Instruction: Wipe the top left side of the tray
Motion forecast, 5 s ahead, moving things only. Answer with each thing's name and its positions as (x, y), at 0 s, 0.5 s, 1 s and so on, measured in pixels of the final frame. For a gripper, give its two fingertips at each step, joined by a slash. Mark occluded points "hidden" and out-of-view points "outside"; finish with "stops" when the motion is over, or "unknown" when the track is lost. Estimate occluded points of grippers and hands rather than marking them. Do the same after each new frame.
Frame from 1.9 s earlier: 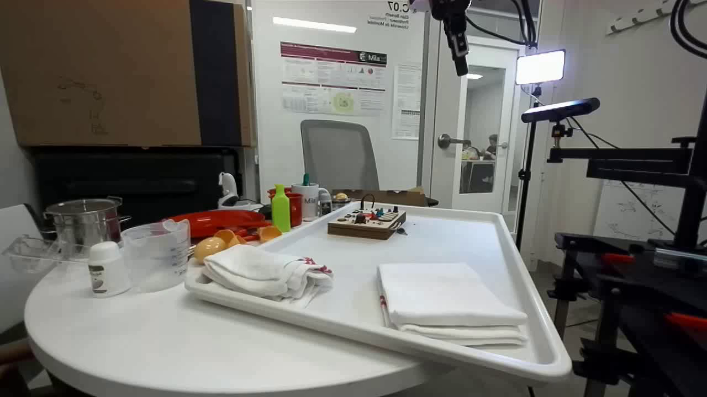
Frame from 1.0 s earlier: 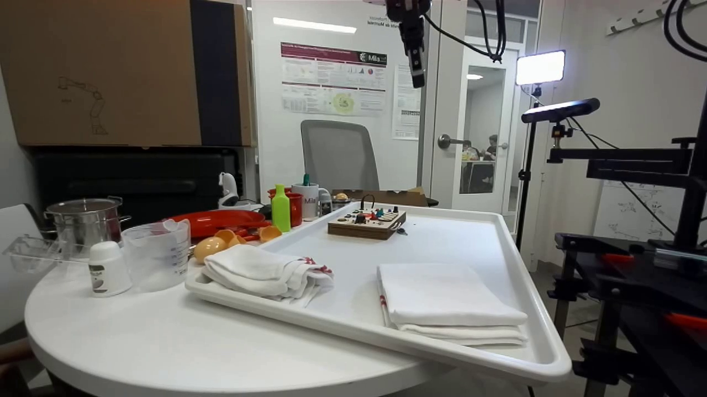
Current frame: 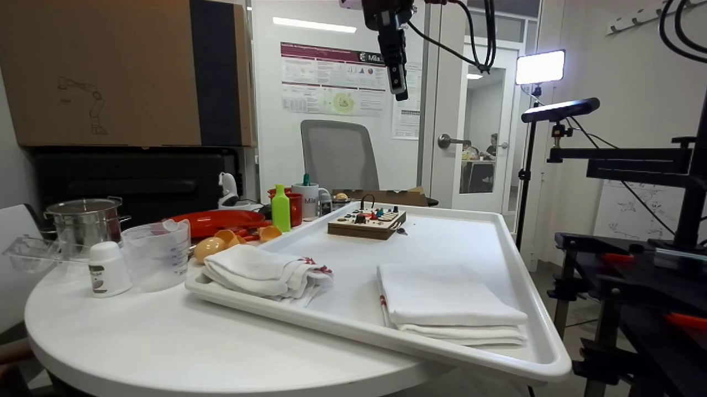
gripper: (402, 101)/(398, 95) (371, 123)/(367, 122) (321, 158)/(322, 168) (282, 204)/(285, 219) (279, 221)/(275, 240) (285, 222)/(278, 242) (287, 243)/(275, 267) (277, 242)/(258, 268) (271, 265)/(258, 282) (264, 275)/(261, 279) (266, 277)/(263, 282)

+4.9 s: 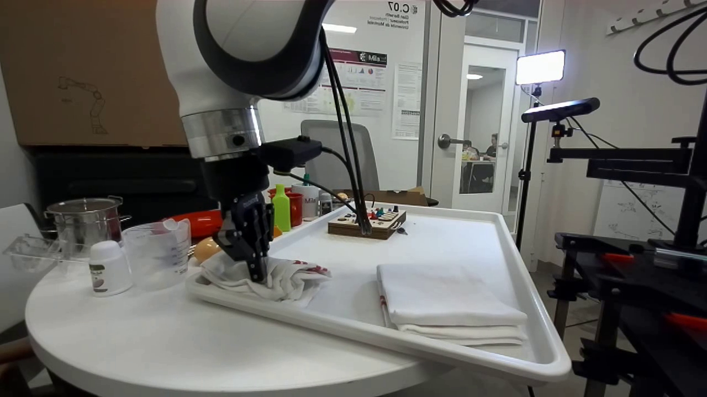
crumpled white towel with red pattern: (265, 277) (272, 275) (288, 264) (307, 252) (329, 242) (317, 250) (295, 264) (277, 278) (285, 272) (307, 256) (325, 245)
gripper: (266, 277)/(262, 282) (272, 272)/(269, 276) (288, 259)/(285, 263) (307, 250)/(304, 253) (332, 240)/(329, 243) (324, 243)/(322, 247) (295, 262)/(292, 266) (275, 278)/(271, 283) (285, 270)/(282, 274) (308, 255)/(305, 258) (329, 242)/(326, 245)

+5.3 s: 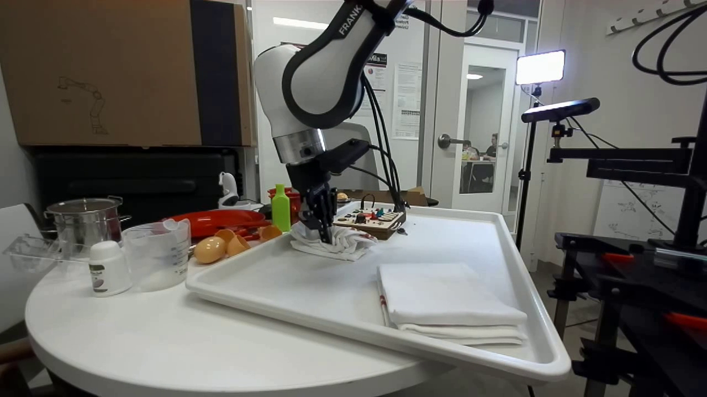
crumpled white towel with red pattern: (330, 241) (337, 241) (354, 246) (345, 256) (324, 269) (304, 278) (287, 278) (288, 268) (313, 251) (330, 241) (316, 248)
gripper: (332, 240)/(329, 243) (335, 241)/(333, 244) (355, 246)/(352, 249) (350, 253)/(348, 257) (324, 265)/(323, 270) (304, 275)/(302, 281) (286, 276)/(283, 281) (285, 267)/(282, 272) (316, 246)/(314, 250) (332, 238)/(330, 241) (321, 243)/(319, 247)

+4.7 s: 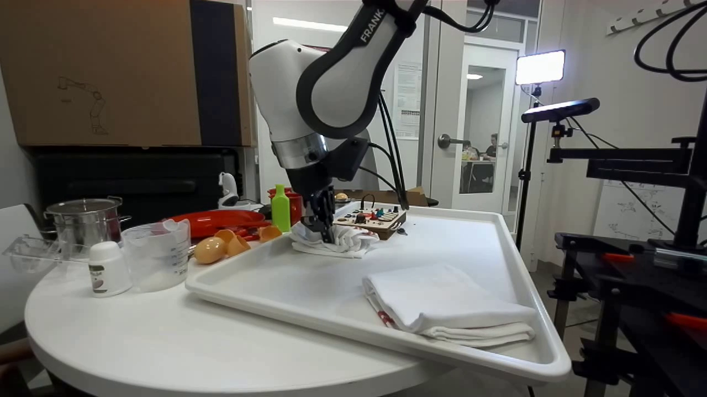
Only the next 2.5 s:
crumpled white towel with red pattern: (333, 239) (301, 256) (284, 269) (287, 274) stops
gripper: (331, 238)/(329, 242) (304, 250)/(302, 255) (279, 266)/(276, 271) (292, 269)/(289, 274) (294, 264)/(284, 279) (287, 239)/(261, 267)

